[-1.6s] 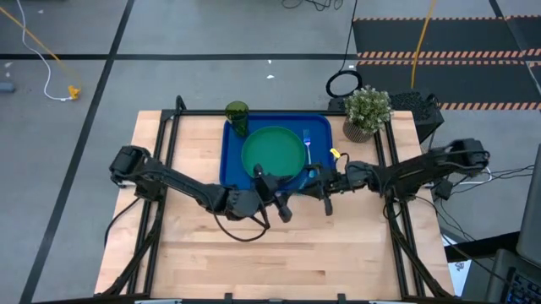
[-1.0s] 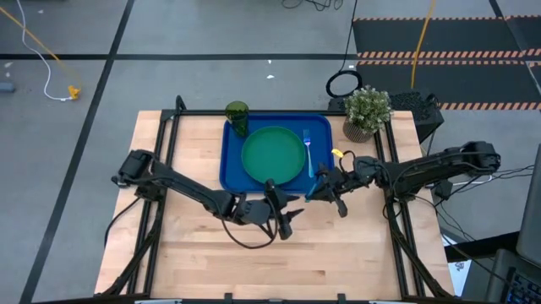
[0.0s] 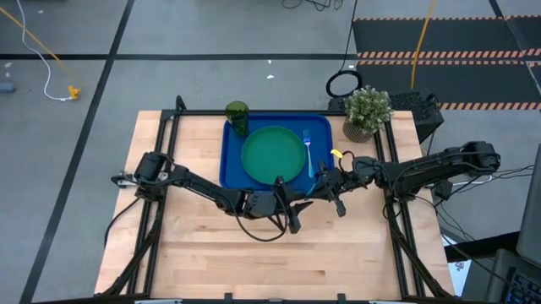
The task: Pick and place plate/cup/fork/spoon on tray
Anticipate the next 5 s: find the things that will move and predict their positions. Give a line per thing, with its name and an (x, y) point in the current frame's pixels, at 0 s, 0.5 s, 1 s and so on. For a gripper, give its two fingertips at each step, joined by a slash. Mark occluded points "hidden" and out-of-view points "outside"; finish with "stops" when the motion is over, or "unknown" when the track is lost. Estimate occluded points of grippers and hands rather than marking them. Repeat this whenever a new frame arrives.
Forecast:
spoon with light blue handle: (314, 184) (305, 178) (295, 171) (298, 171) (302, 170) (305, 169) (307, 165) (308, 163) (310, 160) (315, 157) (322, 155)
robot's left gripper: (310, 196)/(312, 202) (309, 194)/(310, 194) (294, 173)/(294, 173) (295, 175)/(295, 175) (297, 175)/(297, 175) (294, 170)/(295, 170) (293, 168)/(293, 168) (293, 167)/(294, 167) (294, 169)/(300, 175) (292, 171)/(299, 179) (281, 173)/(287, 181)
robot's right gripper: (305, 196)/(305, 196) (304, 194)/(304, 193) (305, 178)/(306, 171) (308, 174)/(312, 164) (306, 172)/(310, 163) (307, 167)/(311, 158) (307, 162)/(310, 157) (309, 160)/(309, 160) (310, 159)/(310, 159) (315, 156)/(315, 156) (324, 153)/(324, 153)

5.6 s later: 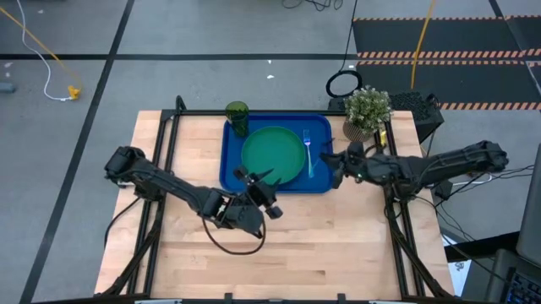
robot's left gripper: (273, 169)/(280, 178) (267, 170)/(273, 179) (261, 169)/(267, 177) stops
robot's right gripper: (321, 155)/(321, 155) (315, 148)/(315, 148) (315, 148)/(315, 148) (319, 153)/(319, 153) (318, 144)/(319, 144) (320, 145)/(320, 145) (318, 144)/(318, 144) stops

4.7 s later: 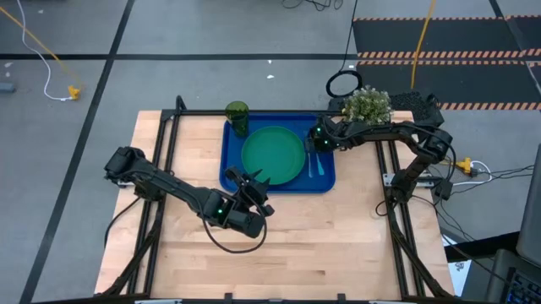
robot's right gripper: (314, 148)/(314, 148) (316, 146)/(316, 146) (320, 147)/(320, 147) (318, 149)/(320, 149) (315, 147)/(321, 146) (312, 163)/(316, 159) (322, 178)/(324, 173) (320, 174)/(320, 173) (318, 172)/(318, 172) (322, 182)/(322, 182) (324, 196)/(324, 196)

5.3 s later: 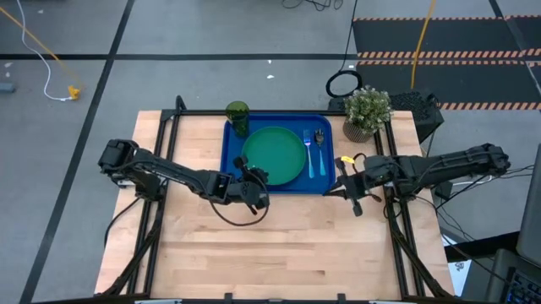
robot's left gripper: (268, 173)/(268, 173) (268, 175)/(268, 175) (261, 173)/(261, 173) (256, 173)/(256, 173) stops
robot's right gripper: (322, 194)/(322, 194) (321, 188)/(321, 188) (330, 183)/(330, 183) (329, 185)/(329, 185) (329, 179)/(329, 179) (331, 173)/(331, 173) (331, 169)/(331, 169) (332, 185)/(332, 185) (332, 180)/(332, 180) (338, 182)/(338, 182) (339, 180)/(339, 180)

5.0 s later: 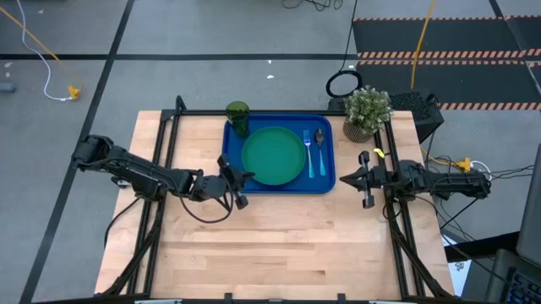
robot's left gripper: (255, 174)/(255, 175) (254, 174)/(254, 175) (243, 178)/(244, 179) (229, 193)/(229, 194) (225, 184)/(225, 185) (223, 178)/(223, 179) (216, 173)/(216, 174) (213, 167)/(213, 168) stops

